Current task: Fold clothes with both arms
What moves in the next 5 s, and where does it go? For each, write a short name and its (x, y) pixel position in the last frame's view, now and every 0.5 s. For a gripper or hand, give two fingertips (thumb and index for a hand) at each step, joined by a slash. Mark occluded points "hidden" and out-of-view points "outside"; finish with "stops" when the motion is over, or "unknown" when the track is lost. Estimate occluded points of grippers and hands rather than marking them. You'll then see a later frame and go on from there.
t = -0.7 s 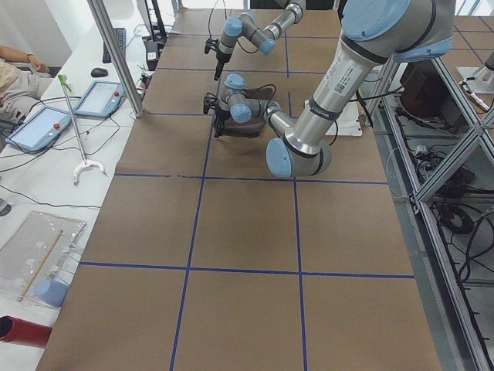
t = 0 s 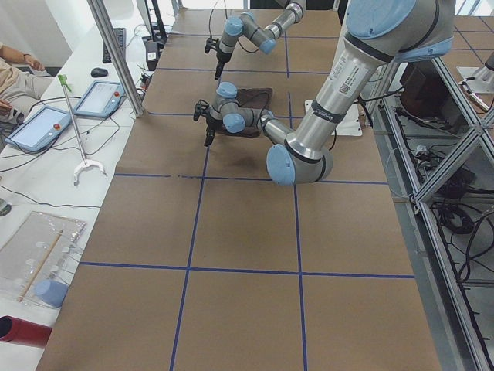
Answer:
dark brown folded garment: (241, 113) (241, 113) (241, 113) (241, 113) (241, 113) (241, 113) (243, 114) (252, 117) stops
human hand on the left: (9, 105)/(12, 110) (20, 106)/(20, 113) (29, 107)/(27, 115) (22, 103)/(22, 109) (28, 104)/(27, 110) (29, 103)/(28, 110) (24, 102)/(24, 108) (25, 103)/(26, 110) (32, 98)/(33, 104) (40, 86)/(42, 91) (46, 83)/(50, 89)
human hand on the right: (37, 65)/(43, 70) (43, 70)/(49, 75) (49, 73)/(55, 78) (59, 61)/(66, 63) stops
robot's left gripper: (206, 146)/(208, 132) (208, 137)/(212, 123) (225, 129)/(227, 113) (250, 132)/(250, 118) (257, 133)/(256, 123) (257, 134)/(257, 125) (260, 129)/(260, 129) (274, 131)/(274, 131) (265, 132)/(265, 121) (227, 142)/(234, 128) (199, 188)/(212, 172)
robot's right gripper: (216, 79)/(219, 69) (217, 79)/(220, 69) (219, 79)/(221, 69) (219, 79)/(221, 69) (219, 79)/(221, 69) (219, 79)/(221, 69) (219, 79)/(221, 69) (219, 79)/(221, 69) (220, 75)/(222, 65) (222, 49)/(222, 41) (228, 24)/(226, 16)

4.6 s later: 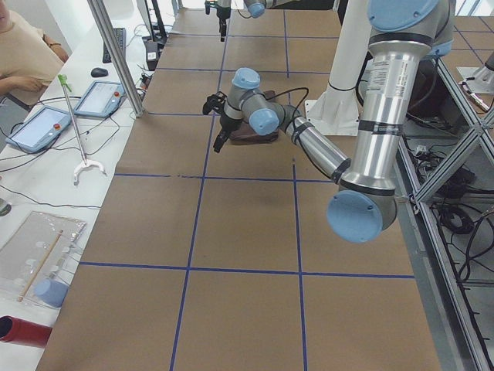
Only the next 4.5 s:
human hand on the left: (42, 83)/(45, 88) (48, 83)/(52, 89) (54, 83)/(59, 89) (59, 83)/(64, 89) stops
human hand on the right: (61, 59)/(66, 63) (60, 61)/(66, 65) (60, 63)/(66, 67) (56, 61)/(61, 64) (41, 47)/(42, 46) (27, 32)/(24, 28) (20, 25)/(16, 19) stops
robot's left gripper: (216, 152)/(226, 138) (197, 209)/(209, 189) (205, 272)/(212, 245) (232, 283)/(235, 253) (235, 277)/(238, 248) (233, 267)/(238, 239) stops
robot's right gripper: (223, 41)/(221, 33) (233, 21)/(231, 13) (249, 12)/(249, 5) (254, 11)/(255, 5) stops

